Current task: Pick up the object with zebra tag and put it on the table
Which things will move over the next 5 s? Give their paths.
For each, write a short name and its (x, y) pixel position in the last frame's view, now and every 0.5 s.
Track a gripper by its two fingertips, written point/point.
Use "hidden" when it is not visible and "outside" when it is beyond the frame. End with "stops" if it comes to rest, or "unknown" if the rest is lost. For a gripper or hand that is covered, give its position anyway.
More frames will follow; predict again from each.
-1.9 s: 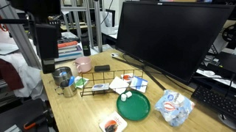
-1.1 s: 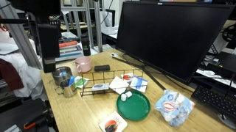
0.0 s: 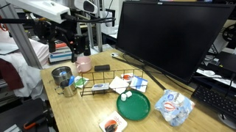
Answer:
gripper: (74, 61)/(54, 53) (74, 61)/(54, 53) (84, 62)/(63, 56) (100, 77)/(84, 70) (103, 78)/(89, 71) (104, 78)/(90, 71) (110, 78)/(96, 72) (113, 85)/(100, 79) (112, 88)/(100, 82) (111, 89)/(99, 82) (108, 90)/(97, 83)

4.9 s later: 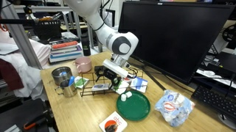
white card box with blue label: (100, 87) (100, 87) (100, 86) (100, 85) (102, 83) (103, 81) (108, 84) (104, 96) (103, 97) stops
gripper: (109, 89)/(97, 83) (107, 90)/(96, 84) (105, 90)/(101, 87) (105, 86)/(102, 84) (104, 83)/(102, 82) (104, 80)/(102, 78) (110, 82)/(108, 80) (102, 94)/(100, 92) (99, 94)/(98, 93) stops

